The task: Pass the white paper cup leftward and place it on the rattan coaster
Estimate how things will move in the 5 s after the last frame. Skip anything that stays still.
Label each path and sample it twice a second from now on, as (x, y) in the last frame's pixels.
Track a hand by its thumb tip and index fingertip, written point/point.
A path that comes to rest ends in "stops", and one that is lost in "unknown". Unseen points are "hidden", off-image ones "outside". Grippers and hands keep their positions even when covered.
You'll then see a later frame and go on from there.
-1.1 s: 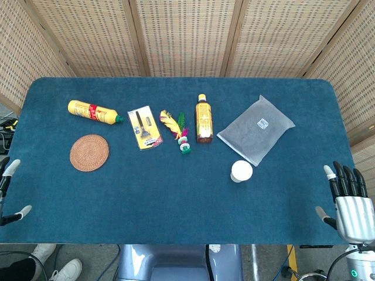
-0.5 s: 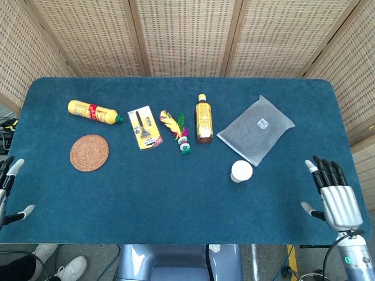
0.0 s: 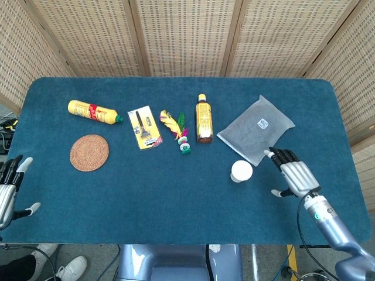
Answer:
white paper cup: (241, 172) (241, 172) (239, 172) (220, 173) (183, 173) (162, 180) stops
left robot hand: (39, 204)/(31, 158) (42, 201)/(34, 156) (41, 201)/(34, 156) (40, 200)/(33, 156) (39, 200)/(32, 155) (40, 199)/(34, 155) (42, 200)/(36, 156) (48, 202)/(45, 158) (84, 189)/(95, 149) (138, 193)/(165, 163) (161, 196)/(193, 173)
right robot hand: (272, 191)/(265, 152) (255, 183)/(246, 148) (241, 185)/(234, 157) (218, 183)/(211, 162) (183, 184)/(172, 164) (162, 191)/(150, 169) (171, 188)/(151, 155) (222, 179)/(203, 142) (287, 179)/(277, 139) (304, 193)/(303, 153) (311, 194)/(313, 154)

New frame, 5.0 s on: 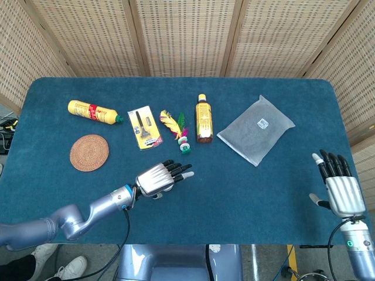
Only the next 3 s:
white paper cup: (164, 180) (164, 180) (158, 174) (104, 150) (83, 148) stops
left robot hand: (161, 196)/(193, 173) (161, 193)/(186, 176) (156, 186)/(175, 169) (102, 161)/(117, 138) (82, 158)/(93, 135) (82, 158)/(94, 130) (80, 157)/(97, 122)

